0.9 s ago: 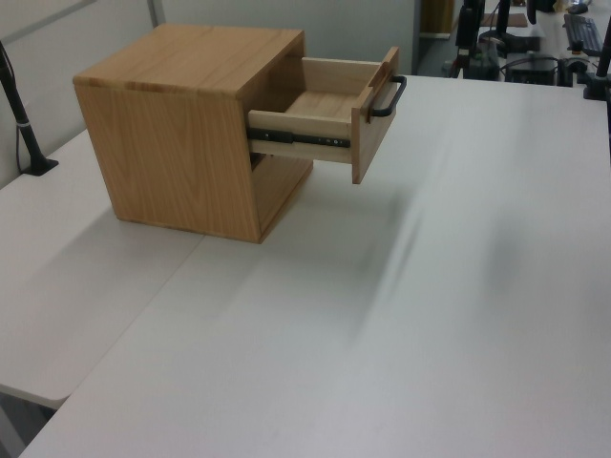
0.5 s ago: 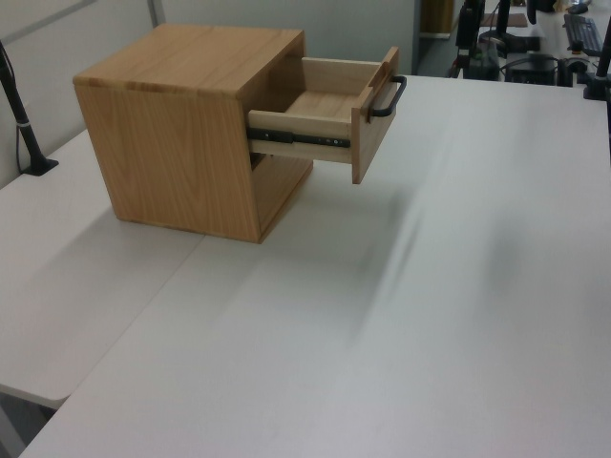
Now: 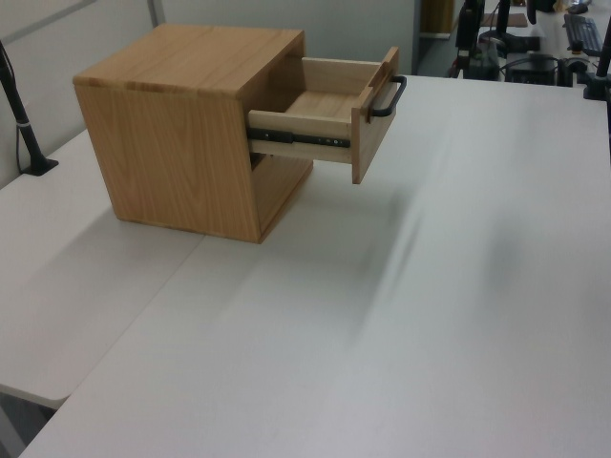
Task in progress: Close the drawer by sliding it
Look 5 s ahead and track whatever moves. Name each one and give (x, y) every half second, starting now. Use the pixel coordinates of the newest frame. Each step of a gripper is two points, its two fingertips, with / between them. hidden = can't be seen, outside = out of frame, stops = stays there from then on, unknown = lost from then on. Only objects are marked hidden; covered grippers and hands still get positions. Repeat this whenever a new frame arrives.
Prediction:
wooden drawer with black handle: (327, 113) (327, 113) (326, 112) (318, 111) (288, 108) (253, 106) (233, 104) stops
gripper: (470, 51)/(462, 69) (465, 73)/(461, 85) (424, 109)/(422, 113) (396, 108)/(393, 111) (363, 105)/(359, 108) (325, 102)/(321, 104) (302, 100)/(298, 102) (304, 92)/(300, 93) (380, 86)/(376, 89) (450, 76)/(439, 83) (465, 66)/(445, 83)

